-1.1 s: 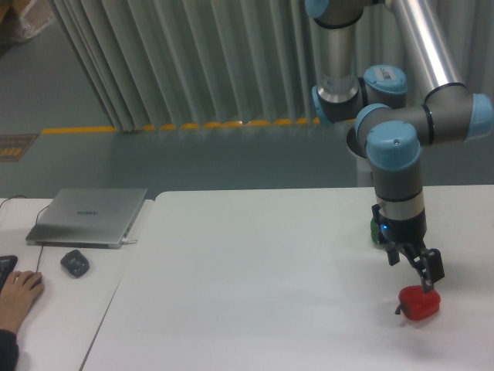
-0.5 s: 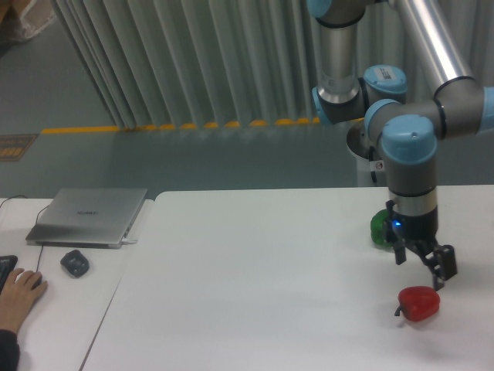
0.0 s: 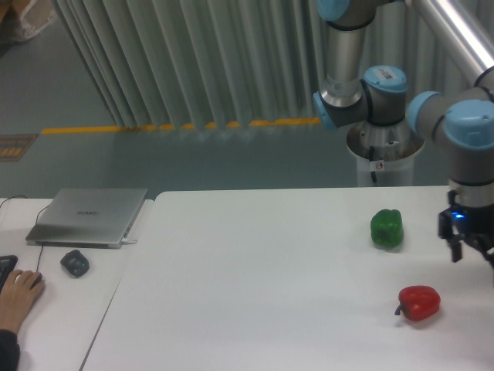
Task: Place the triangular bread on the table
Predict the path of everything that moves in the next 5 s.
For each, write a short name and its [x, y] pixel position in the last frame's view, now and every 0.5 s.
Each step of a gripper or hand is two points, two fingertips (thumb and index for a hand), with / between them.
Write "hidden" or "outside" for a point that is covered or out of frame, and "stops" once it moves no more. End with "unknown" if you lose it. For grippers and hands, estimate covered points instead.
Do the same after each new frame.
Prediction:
human hand: [5, 286]/[17, 271] [5, 286]/[17, 271] [3, 286]/[15, 271] [1, 286]/[11, 271] [0, 298]/[2, 281] outside outside outside outside outside outside
gripper: outside/[455, 260] outside outside outside outside outside outside outside outside outside outside/[486, 252]

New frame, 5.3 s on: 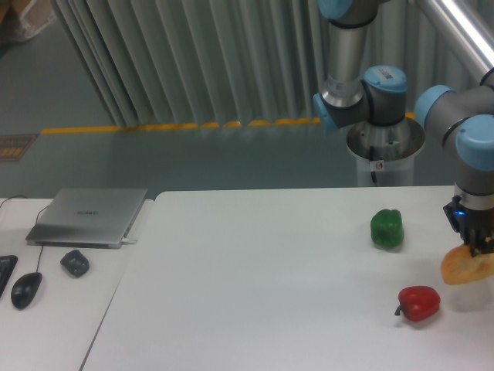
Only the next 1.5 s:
triangular golden bread: [470, 264] [465, 264] [469, 276] [475, 288]
gripper: [475, 251]/[467, 244] [470, 254]/[461, 247] [484, 267]/[452, 239] [486, 272]/[450, 247]

